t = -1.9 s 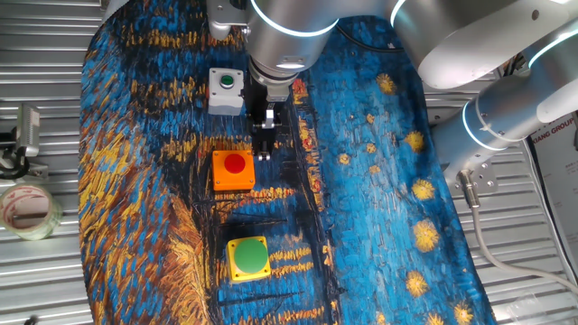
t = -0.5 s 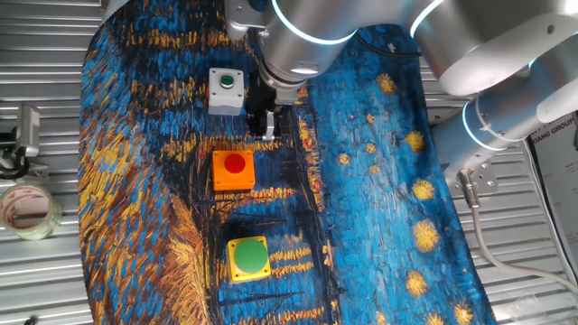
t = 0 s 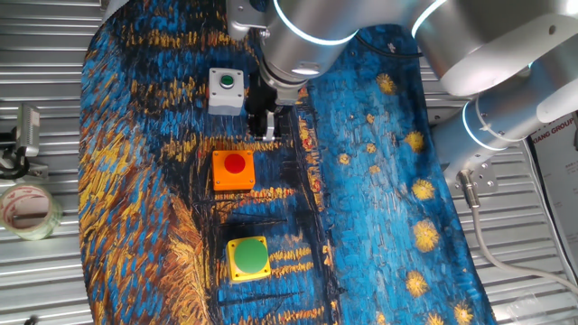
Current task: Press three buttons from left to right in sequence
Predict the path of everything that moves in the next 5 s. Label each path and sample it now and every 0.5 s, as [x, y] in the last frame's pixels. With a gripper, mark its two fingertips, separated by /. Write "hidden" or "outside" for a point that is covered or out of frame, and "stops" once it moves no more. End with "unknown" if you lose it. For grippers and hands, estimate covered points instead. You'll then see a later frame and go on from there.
gripper: [249, 131]/[249, 131] [249, 131]/[249, 131] [249, 120]/[249, 120] [253, 108]/[253, 108] [252, 104]/[252, 104] [248, 97]/[248, 97] [246, 92]/[246, 92] [242, 88]/[242, 88] stops

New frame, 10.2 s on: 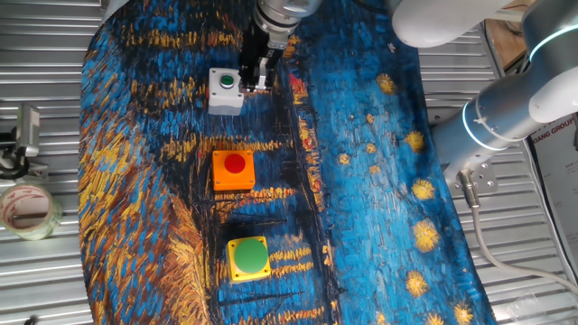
gripper: [241, 90]/[241, 90] [240, 90]/[240, 90] [235, 88]/[235, 88] [231, 82]/[231, 82] [231, 79]/[231, 79] [230, 79]/[230, 79] [231, 82]/[230, 77] [231, 85]/[229, 76] [229, 87]/[228, 79] stops

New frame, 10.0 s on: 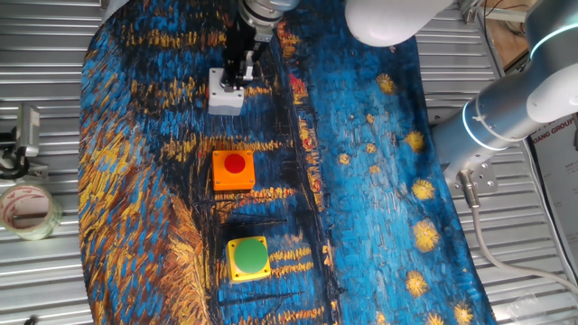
gripper: [225, 90]/[223, 82] [225, 90]/[223, 83] [226, 88]/[224, 81] [226, 84]/[225, 76] [228, 78]/[226, 69] [229, 72]/[227, 63] [230, 70]/[227, 62] [228, 69]/[227, 65] [225, 73]/[225, 73] [225, 84]/[225, 84] [223, 94]/[223, 94]

